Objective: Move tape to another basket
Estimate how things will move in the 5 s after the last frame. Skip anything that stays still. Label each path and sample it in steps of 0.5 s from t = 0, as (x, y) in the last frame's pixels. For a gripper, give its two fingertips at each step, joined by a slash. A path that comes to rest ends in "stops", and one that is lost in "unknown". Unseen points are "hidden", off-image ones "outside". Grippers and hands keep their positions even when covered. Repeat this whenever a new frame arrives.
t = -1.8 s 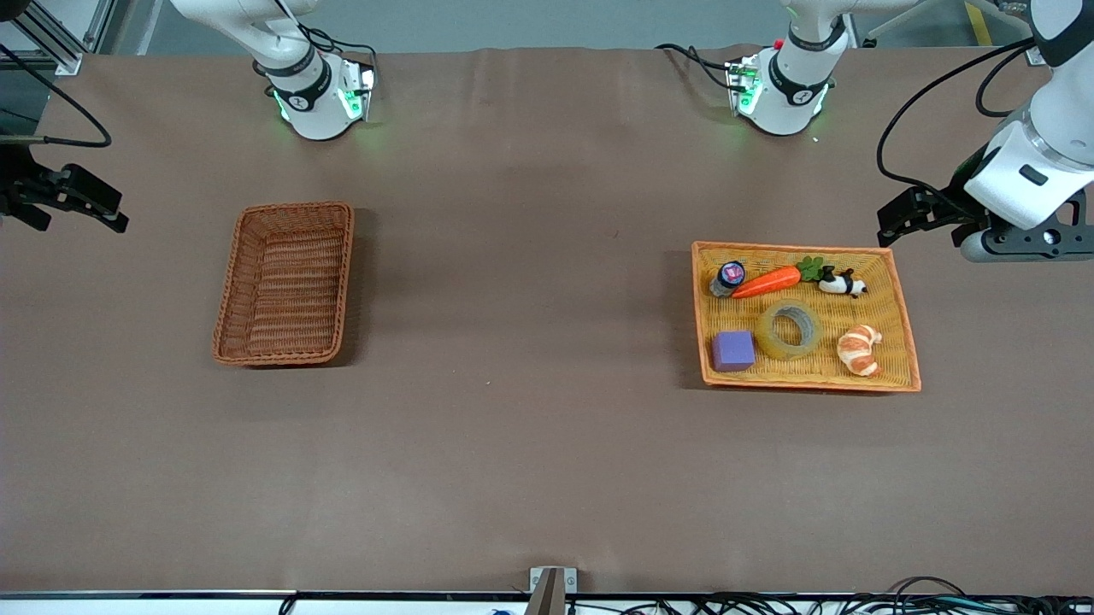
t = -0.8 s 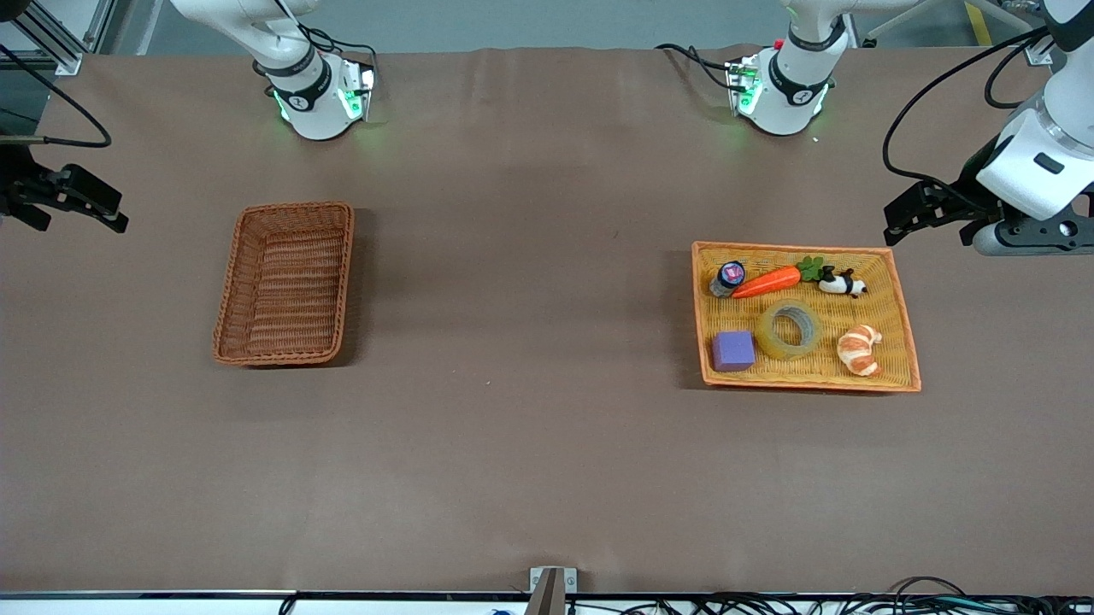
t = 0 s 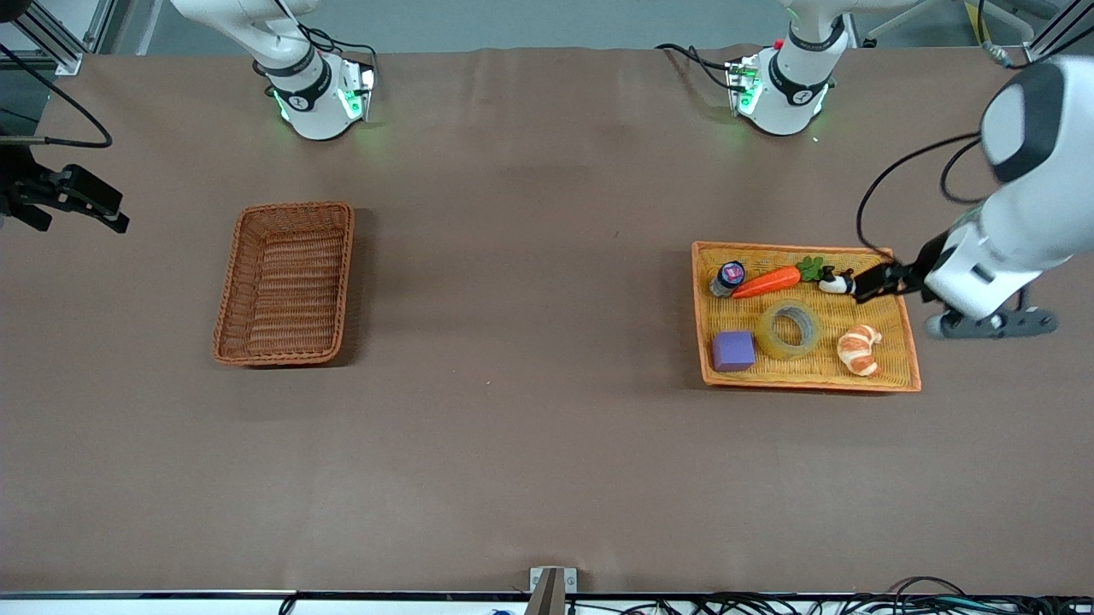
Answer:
yellow tape roll: (788, 330) (788, 330) (788, 330) (788, 330) (788, 330) (792, 328) (796, 320) (712, 307) (599, 295) (559, 287) hidden
robot's left gripper: (858, 300)/(919, 298) (807, 332)/(858, 330) (779, 338)/(823, 337) (780, 338)/(823, 336) (794, 329)/(835, 328) (807, 335)/(818, 334) (835, 319)/(847, 320) (735, 323)/(747, 325) (611, 300)/(622, 303) (559, 297)/(569, 300) (512, 283)/(538, 294)
robot's right gripper: (51, 224)/(123, 227) (55, 228)/(126, 230) (56, 228)/(127, 231) (56, 228)/(127, 230) (56, 228)/(126, 230) (55, 228)/(126, 230) (54, 228)/(125, 230) (54, 228)/(125, 230) (61, 236)/(131, 237) (89, 263)/(157, 263) (134, 289)/(199, 287)

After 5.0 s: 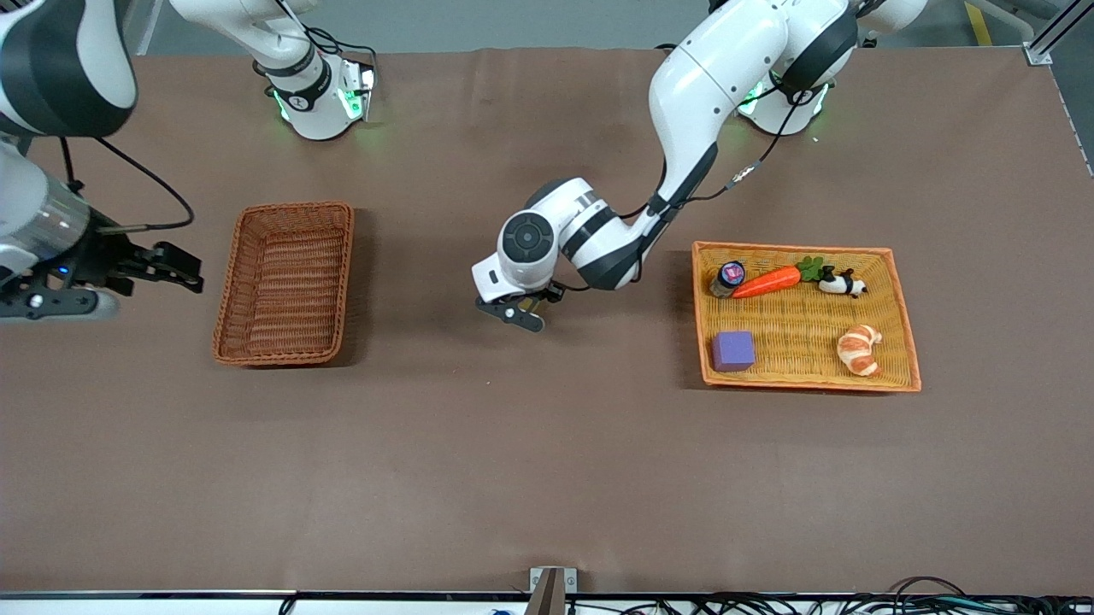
yellow tape roll: hidden (513, 289) (513, 289) (513, 289) (513, 289) (508, 295) (457, 303) (356, 304) (320, 293) (289, 285) (292, 291)
robot's left gripper: (514, 284)/(538, 294) (532, 281)/(578, 293) (654, 292)/(711, 296) (782, 293)/(845, 296) (846, 272)/(913, 269) (904, 258)/(970, 253) (909, 248)/(976, 244) (898, 245)/(968, 242) (895, 246)/(963, 244) (891, 247)/(959, 245) (904, 249)/(972, 243)
robot's right gripper: (131, 288)/(196, 286) (232, 314)/(290, 304) (387, 300)/(436, 294) (454, 295)/(497, 291) (466, 298)/(506, 294) (480, 299)/(491, 299) (448, 307)/(459, 307) (270, 311)/(282, 309) (240, 299)/(251, 296) (259, 291)/(269, 288) (230, 312)/(270, 302)

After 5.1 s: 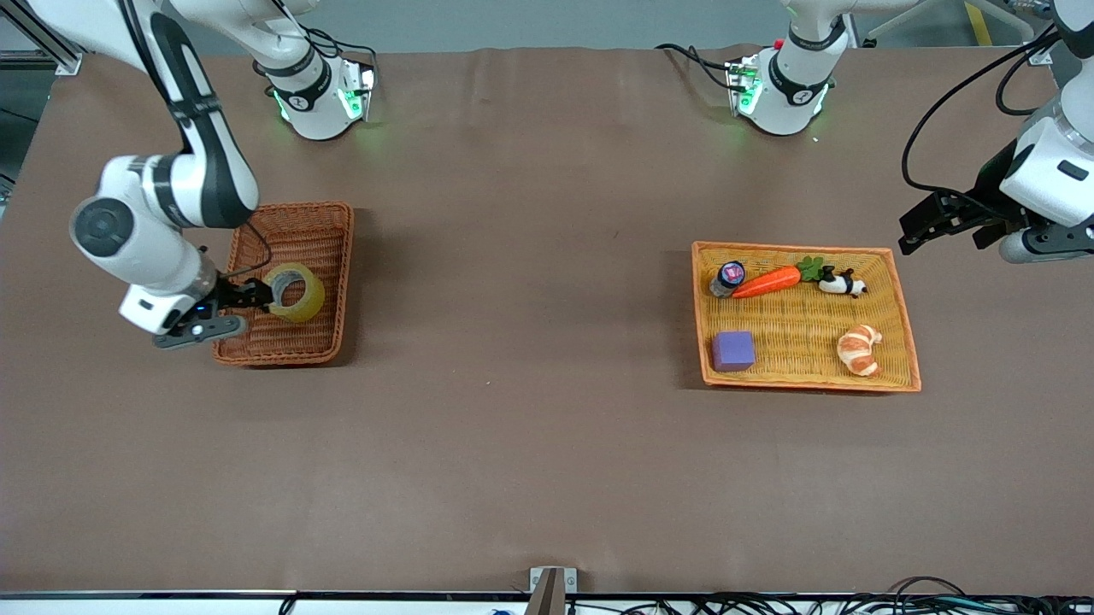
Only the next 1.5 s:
robot's right gripper: (212, 321)/(261, 309) (132, 328)/(196, 316) (69, 262)/(140, 258) (48, 220)/(122, 218)

